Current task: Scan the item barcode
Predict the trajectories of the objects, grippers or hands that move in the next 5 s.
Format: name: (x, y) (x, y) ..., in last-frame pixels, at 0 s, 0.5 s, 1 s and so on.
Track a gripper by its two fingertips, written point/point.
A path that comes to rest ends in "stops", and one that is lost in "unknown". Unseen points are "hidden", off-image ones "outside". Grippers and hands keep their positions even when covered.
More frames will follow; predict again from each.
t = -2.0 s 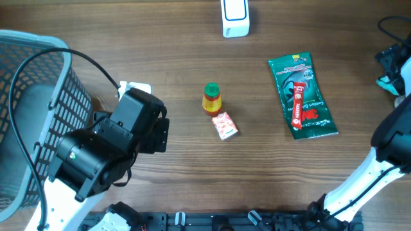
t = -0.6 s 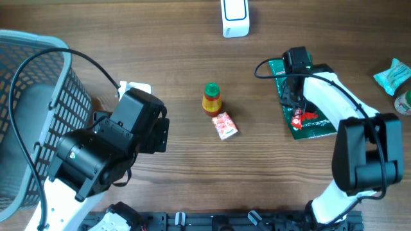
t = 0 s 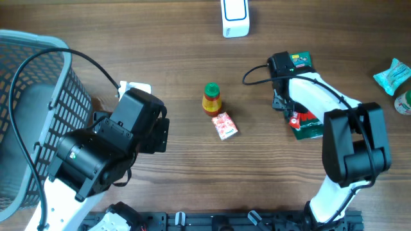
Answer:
red stick sachet: (295, 105) (294, 105) (271, 104) (248, 104) (225, 103) (220, 88) (228, 92) (252, 93) (259, 65) (245, 52) (235, 25)
green glove packet: (303, 96) (307, 96) (295, 96) (283, 95) (271, 94) stops
robot's right gripper: (290, 105)/(303, 107) (297, 108)/(298, 108) (243, 105)/(243, 105) (230, 107)/(230, 107) (227, 111)/(227, 110) (219, 83)/(219, 83) (232, 100)/(232, 100) (252, 101)/(252, 101) (259, 69)/(259, 69) (244, 52)/(244, 52) (234, 25)/(234, 25)

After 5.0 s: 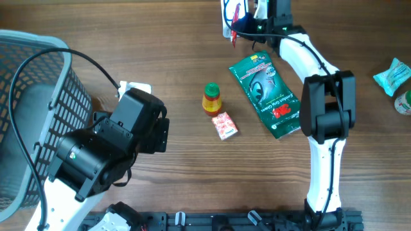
red stick sachet: (235, 25) (287, 49) (339, 74) (391, 98) stops
green glove packet: (271, 94) (271, 94) (271, 94) (271, 94) (271, 94) (265, 94) (258, 105) (253, 117) (247, 130) (249, 141) (253, 147)
robot's left gripper: (117, 120)/(158, 125) (117, 120)/(158, 125) (117, 120)/(158, 125) (117, 120)/(158, 125) (117, 120)/(158, 125) (117, 120)/(158, 125) (117, 120)/(158, 125) (117, 120)/(158, 125) (117, 120)/(158, 125) (125, 111)/(167, 115) (192, 87)/(226, 87)
robot's right gripper: (234, 25)/(234, 25) (299, 27)/(299, 27) (397, 78)/(399, 80) (338, 33)/(370, 46) (240, 85)/(267, 75) (246, 99)/(263, 91) (248, 107)/(248, 107) (241, 104)/(242, 104) (239, 128)/(239, 128) (245, 139)/(245, 139) (249, 150)/(249, 150)

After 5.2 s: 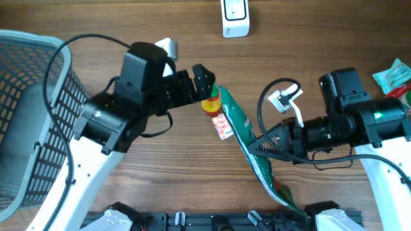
green glove packet: (255, 149) (253, 145) (250, 133) (243, 127) (232, 127) (220, 128) (212, 133) (208, 137) (208, 131) (208, 125) (208, 119)
robot's left gripper: (182, 86)/(214, 78) (123, 116)/(154, 110) (151, 108)/(173, 99) (181, 97)/(188, 99) (194, 94)/(193, 103) (189, 93)/(182, 114) (184, 99)/(173, 126) (192, 92)/(180, 121) (192, 103)/(186, 112) (195, 102)/(187, 117) (197, 100)/(188, 116)
robot's right gripper: (250, 149)/(250, 148) (249, 145)/(249, 144) (246, 128)/(246, 128) (246, 120)/(245, 121) (219, 122)/(219, 122) (215, 124)/(215, 125) (212, 128)/(212, 128) (206, 138)/(206, 138) (208, 125)/(208, 125) (221, 118)/(221, 118) (219, 122)/(219, 122)

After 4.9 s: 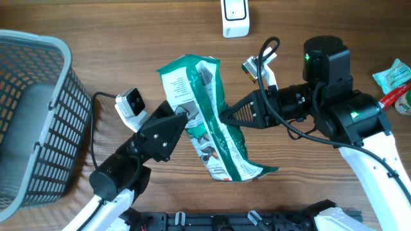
green glove packet: (209, 120) (203, 116) (198, 112) (198, 112) (197, 113) (198, 112) (192, 110) (192, 110) (208, 117) (224, 124) (247, 138)
robot's left gripper: (196, 101)/(187, 118) (194, 104)/(194, 104) (186, 85)/(186, 86) (186, 85)/(186, 86) (186, 85)/(186, 85) (188, 86)/(188, 87) (178, 86)/(178, 86) (177, 85)/(177, 86) (177, 85)/(177, 86) (182, 81)/(174, 93) (190, 103)/(194, 108)
robot's right gripper: (222, 119)/(222, 119) (209, 127)/(211, 127) (219, 128)/(231, 114) (213, 155)/(212, 124) (194, 129)/(199, 121) (218, 109)/(224, 103) (221, 115)/(230, 97) (214, 140)/(214, 112) (197, 131)/(201, 117) (211, 128)/(211, 127) (262, 174)/(262, 173)

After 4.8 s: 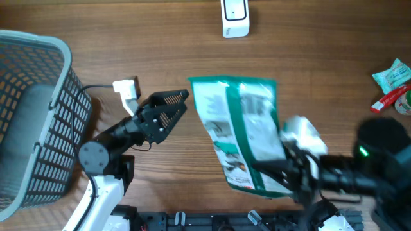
green glove packet: (241, 135) (255, 141) (262, 126) (266, 89) (270, 52) (265, 25) (266, 22) (326, 15) hidden hidden hidden
robot's left gripper: (187, 94)/(186, 107) (173, 131)/(188, 125) (139, 152)/(165, 144) (133, 155)/(159, 145) stops
robot's right gripper: (253, 163)/(253, 162) (264, 168)/(264, 167) (268, 152)/(268, 152) (283, 121)/(284, 120) (277, 50)/(278, 50) (265, 29)/(265, 29) (270, 23)/(270, 23) (308, 8)/(308, 7) outside outside (381, 40)/(389, 64)

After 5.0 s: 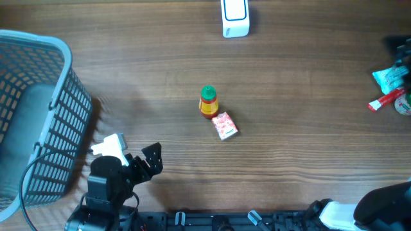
small pink tissue pack: (225, 126) (225, 126) (225, 126) (225, 126) (232, 127) (242, 126) (245, 116) (275, 33) (252, 3) hidden hidden
robot's right gripper: (381, 40)/(389, 64) (270, 89)/(288, 104) (231, 127)/(244, 141) (229, 124)/(239, 137) (232, 132)/(232, 132) (248, 133)/(248, 134) (253, 116)/(254, 116) (282, 36)/(282, 37) outside (251, 2)/(252, 2) outside

